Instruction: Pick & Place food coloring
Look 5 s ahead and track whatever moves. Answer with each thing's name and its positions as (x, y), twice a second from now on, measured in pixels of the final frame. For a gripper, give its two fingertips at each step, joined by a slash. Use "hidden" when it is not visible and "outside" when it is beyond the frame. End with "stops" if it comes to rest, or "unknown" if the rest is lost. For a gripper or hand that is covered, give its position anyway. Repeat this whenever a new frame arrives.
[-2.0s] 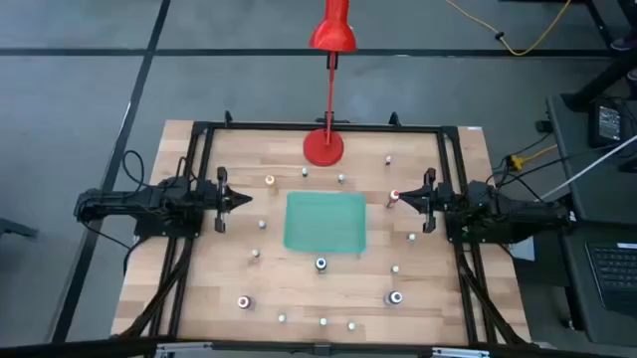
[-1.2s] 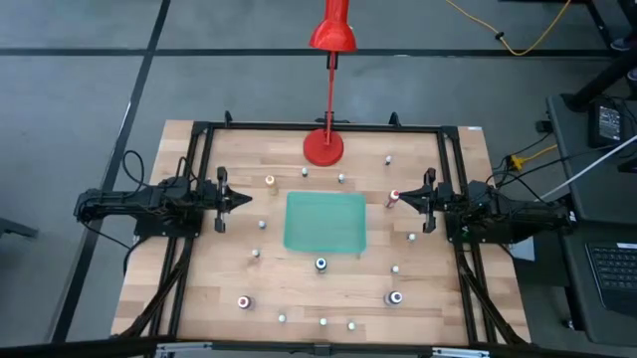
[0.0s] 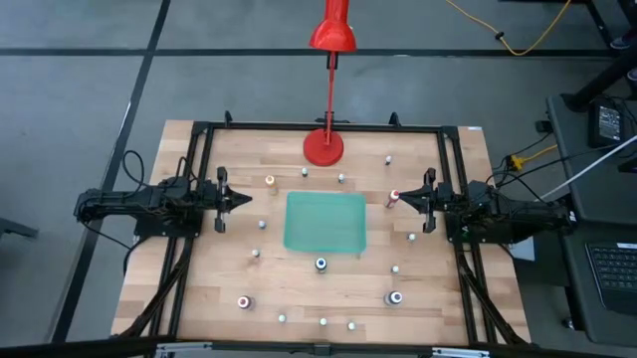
robot's left gripper: (253, 200)/(253, 200) (253, 200)/(253, 200) (253, 200)/(253, 200) (253, 200)/(253, 200) (253, 199)/(253, 199) (252, 195)/(252, 196) (252, 189)/(252, 189) (243, 168)/(243, 168) (250, 171)/(250, 172) (257, 161)/(258, 161) (259, 160)/(263, 170)

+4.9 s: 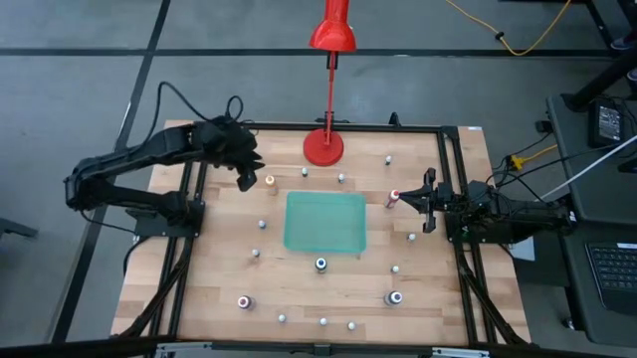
yellow food coloring bottle: (271, 185) (271, 185) (271, 185) (271, 185) (271, 185) (273, 158) (284, 179) (295, 196) (304, 200) (315, 203) (331, 204)
robot's left gripper: (261, 160)/(264, 167) (259, 169)/(263, 184) (267, 177)/(270, 192) (272, 181)/(275, 193) (270, 181)/(272, 189) (271, 153)/(273, 162) (280, 171)/(279, 181) (296, 192)/(294, 201) (304, 197)/(303, 206) (311, 203)/(311, 211) (332, 201)/(330, 210)

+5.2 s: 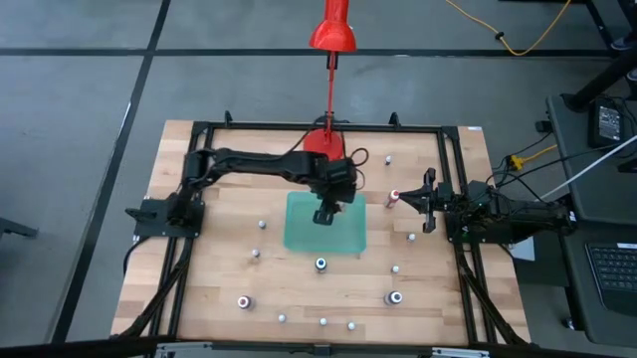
robot's left gripper: (344, 202)/(341, 210) (352, 205)/(350, 214) (353, 206)/(350, 215) (356, 198)/(352, 211) (346, 180)/(342, 194) (296, 181)/(294, 193) (258, 201)/(260, 212) (247, 203)/(252, 218) (245, 206)/(251, 221) (252, 206)/(256, 222) (261, 215)/(261, 232)

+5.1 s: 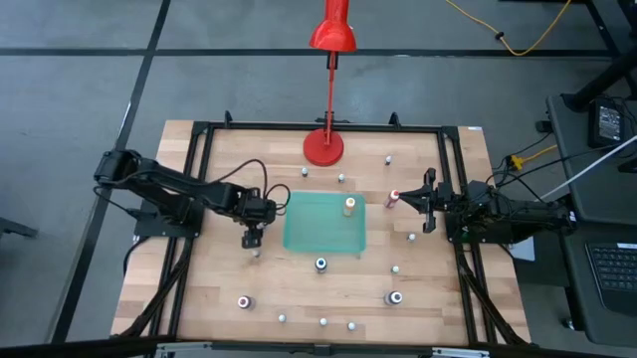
small white-capped bottle: (262, 225) (262, 225) (262, 225) (262, 225) (270, 212) (271, 186) (294, 190) (301, 204) (301, 209) hidden hidden
robot's left gripper: (262, 216)/(262, 232) (261, 219)/(261, 233) (262, 219)/(262, 231) (262, 222)/(262, 228) (272, 206)/(273, 210) (269, 184)/(269, 188) (294, 187)/(294, 192) (298, 205)/(298, 208) stops

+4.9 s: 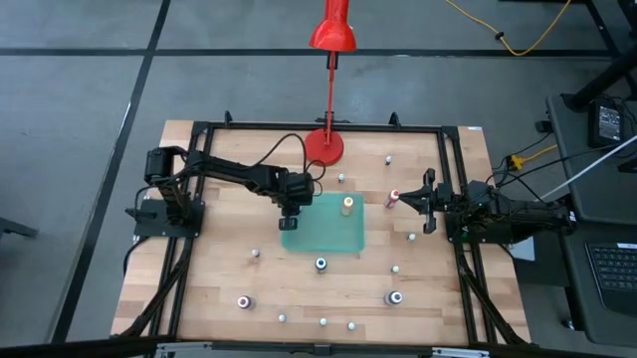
small white-capped bottle: (256, 254) (256, 254) (256, 254) (256, 254) (256, 254) (256, 254) (256, 254) (256, 254) (256, 254) (256, 249) (257, 238)
robot's left gripper: (298, 207)/(298, 211) (301, 203)/(301, 210) (301, 195)/(301, 205) (261, 216)/(261, 226) (241, 240)/(246, 249) (243, 246)/(247, 261) (250, 246)/(250, 262) (256, 243)/(256, 257) (258, 245)/(259, 259) (257, 248)/(258, 257) (261, 253)/(261, 257)

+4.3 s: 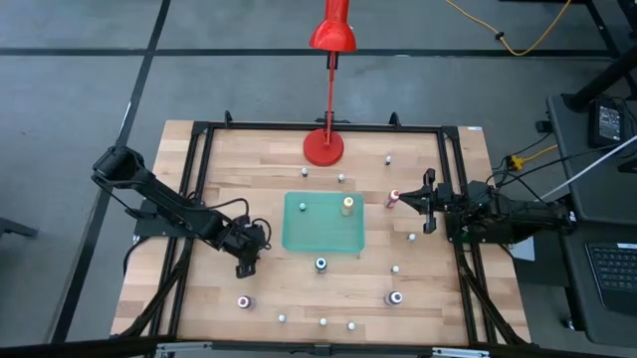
small white-capped bottle: (256, 254) (257, 242) (258, 231) (270, 218) hidden hidden hidden hidden hidden (299, 220) (299, 220)
robot's left gripper: (258, 245)/(259, 258) (257, 252)/(258, 257) (259, 240)/(260, 244) (271, 213)/(272, 217) (298, 208)/(298, 213) (301, 221)/(301, 225) (300, 217)/(300, 221) (300, 217)/(300, 223) (299, 212)/(299, 220) (292, 237)/(289, 246) (267, 272)/(262, 282)

